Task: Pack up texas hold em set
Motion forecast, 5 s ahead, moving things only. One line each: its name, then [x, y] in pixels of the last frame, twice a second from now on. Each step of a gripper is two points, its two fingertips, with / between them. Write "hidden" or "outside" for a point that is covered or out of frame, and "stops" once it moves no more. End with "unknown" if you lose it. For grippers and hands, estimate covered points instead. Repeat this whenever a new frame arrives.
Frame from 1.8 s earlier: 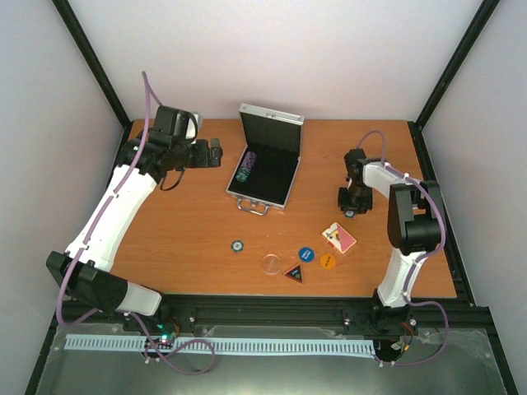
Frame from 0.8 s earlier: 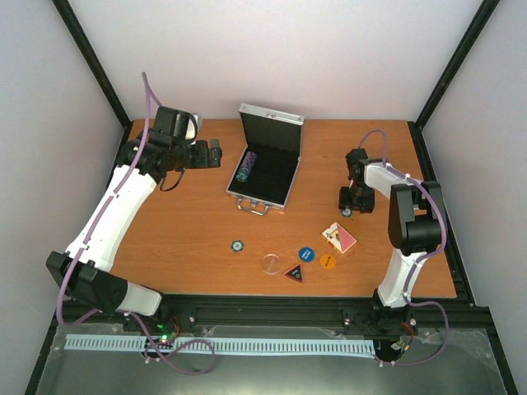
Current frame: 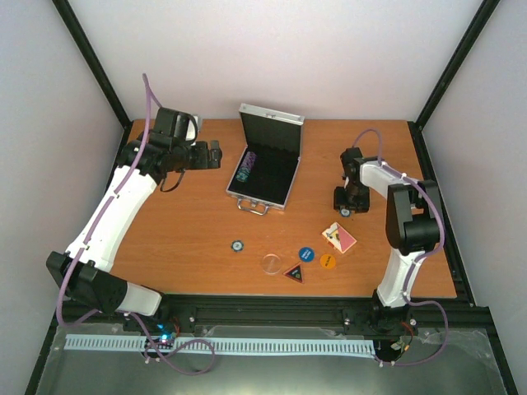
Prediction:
robot's left gripper: [188, 156]/[220, 154] [188, 156]/[220, 153] [187, 156]/[220, 154] [186, 157]/[219, 154] [214, 154]/[243, 157] [280, 163]/[303, 178] [282, 193]/[304, 210] [219, 239]/[244, 249] [231, 239]/[253, 248] [230, 241]/[249, 249] [227, 241]/[246, 249]
robot's right gripper: [338, 211]/[355, 212] [336, 212]/[350, 213] [338, 211]/[348, 212] [339, 205]/[346, 206] [332, 202]/[360, 205] [355, 181]/[382, 192] [349, 176]/[375, 188] [340, 188]/[366, 199] stops

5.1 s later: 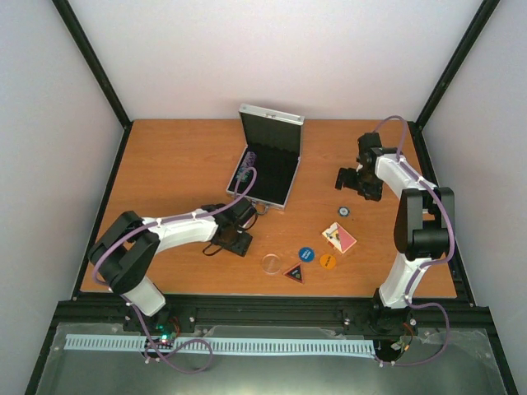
robot's left gripper: [227, 241]/[245, 248] [232, 241]/[242, 246] [232, 240]/[242, 244] [235, 224]/[246, 229] [238, 202]/[248, 206] [243, 178]/[253, 181] [240, 175]/[247, 176] [227, 156]/[248, 160] [204, 164]/[233, 168] [202, 170]/[232, 174] [201, 172]/[231, 176]
robot's right gripper: [338, 189]/[365, 198] [338, 192]/[365, 201] [338, 192]/[365, 201] [336, 191]/[363, 199] [327, 177]/[355, 184] [327, 178]/[355, 185] [328, 181]/[356, 188] [325, 184]/[354, 189] [327, 206]/[356, 211] [333, 211]/[356, 215] [340, 211]/[356, 214]

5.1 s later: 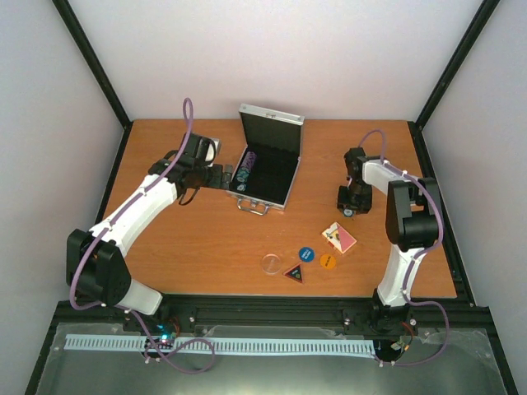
blue and white poker chip: [348, 212] [335, 216] [335, 216] [326, 214] stops
robot's left gripper: [201, 172]/[230, 176] [200, 175]/[229, 179] [198, 175]/[228, 179] [192, 174]/[223, 178] [194, 177]/[224, 181] [192, 181]/[222, 185] stops
robot's right gripper: [341, 211]/[355, 214] [338, 214]/[345, 215] [327, 213]/[333, 214] [313, 214]/[320, 215] [311, 214]/[333, 215] [315, 216]/[333, 217] [320, 216]/[331, 217] [321, 217]/[332, 217] [315, 210]/[330, 210] [313, 213]/[335, 215] [315, 213]/[333, 215]

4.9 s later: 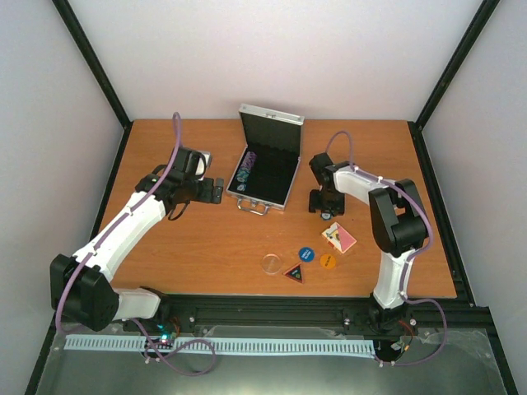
blue and white poker chip: [326, 216] [326, 216] [326, 216] [323, 215] [323, 215] [324, 213] [324, 213] [321, 211] [309, 203] [283, 189] hidden
robot's left gripper: [191, 184]/[221, 188] [192, 185]/[222, 189] [192, 187]/[222, 192] [192, 188]/[222, 192] [192, 188]/[222, 193] [191, 188]/[221, 192] [191, 189]/[221, 193] [191, 190]/[221, 194] [191, 191]/[221, 195] [183, 191]/[213, 192] [176, 189]/[206, 188]
robot's right gripper: [315, 212]/[332, 214] [317, 216]/[335, 218] [320, 216]/[331, 217] [318, 209]/[327, 210] [316, 213]/[329, 215] [317, 213]/[330, 215] [318, 213]/[329, 215] [315, 211]/[326, 213] [303, 201]/[314, 203] [278, 184]/[289, 186] [252, 175]/[262, 176]

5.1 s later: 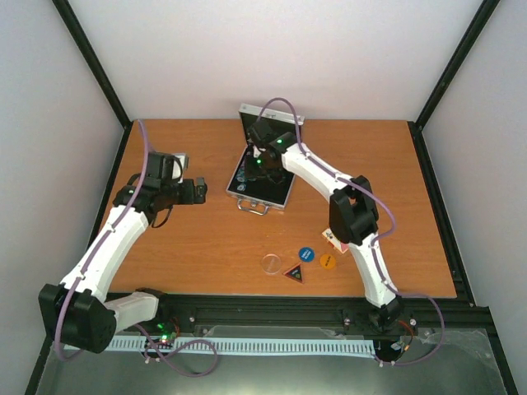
robot's left gripper: [176, 188]/[206, 187] [174, 191]/[204, 190] [173, 193]/[203, 192] [174, 198]/[204, 198] [174, 199]/[204, 198] [174, 199]/[204, 198] [175, 199]/[204, 197] [187, 186]/[216, 184] [195, 180]/[220, 176] [195, 184]/[220, 180] [192, 186]/[218, 182]
robot's right gripper: [245, 176]/[256, 176] [235, 180]/[246, 180] [233, 181]/[244, 180] [234, 179]/[245, 178] [234, 182]/[244, 180] [232, 184]/[251, 180] [228, 166]/[249, 162] [242, 171]/[258, 170] [249, 175]/[260, 174] [238, 187]/[248, 186] [233, 193]/[243, 192]

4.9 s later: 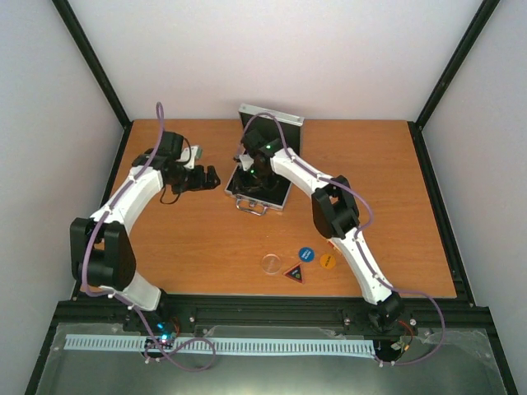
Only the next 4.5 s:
robot's right gripper: [233, 193]/[243, 193] [232, 192]/[243, 191] [229, 183]/[239, 182] [230, 178]/[240, 177] [235, 180]/[245, 178] [240, 183]/[250, 181] [236, 187]/[246, 185] [236, 187]/[244, 186] [236, 183]/[237, 183] [237, 183]/[238, 183]

